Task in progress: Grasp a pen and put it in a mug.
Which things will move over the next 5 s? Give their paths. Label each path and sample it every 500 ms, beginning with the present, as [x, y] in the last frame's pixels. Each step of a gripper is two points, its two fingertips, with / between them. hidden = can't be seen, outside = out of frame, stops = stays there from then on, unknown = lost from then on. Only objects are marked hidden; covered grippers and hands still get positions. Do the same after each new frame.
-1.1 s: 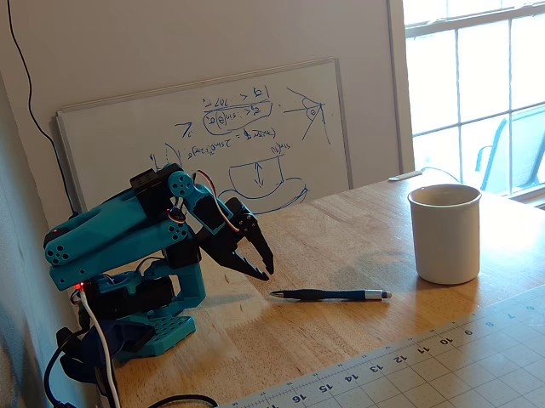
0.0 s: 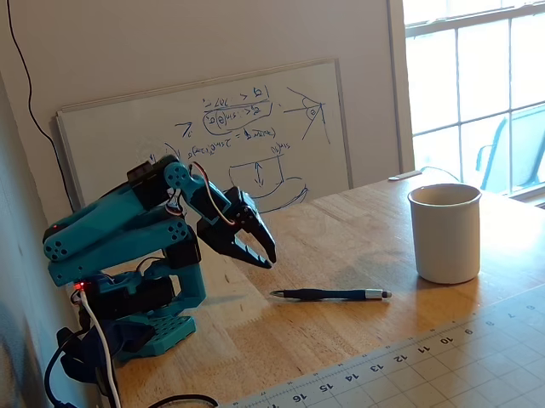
dark blue pen: [331, 295] [331, 295] [331, 295] [331, 295] [331, 295] [331, 295] [331, 293] [339, 278] [356, 222] [376, 155] [395, 89]
gripper: [273, 267]/[274, 266] [281, 239]/[282, 239] [307, 253]/[313, 259] [329, 282]/[337, 296] [325, 294]/[332, 310] [325, 294]/[329, 303] [326, 298]/[328, 302] [333, 285]/[335, 288] [351, 219]/[353, 221] [362, 130]/[365, 131] [395, 95]/[398, 96]

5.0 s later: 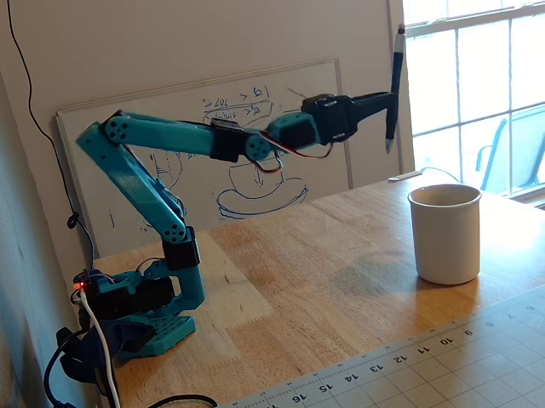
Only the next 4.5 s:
dark blue pen: [395, 89] [416, 96] [448, 122] [454, 159] [454, 197] [454, 219] stops
gripper: [395, 95]/[398, 96] [417, 100]/[420, 100] [452, 121]/[455, 122] [458, 156]/[461, 157] [453, 143]/[466, 147] [421, 104]/[431, 106] [346, 144]/[352, 138] [288, 227]/[289, 226] [277, 282]/[279, 281] [275, 281]/[277, 280]

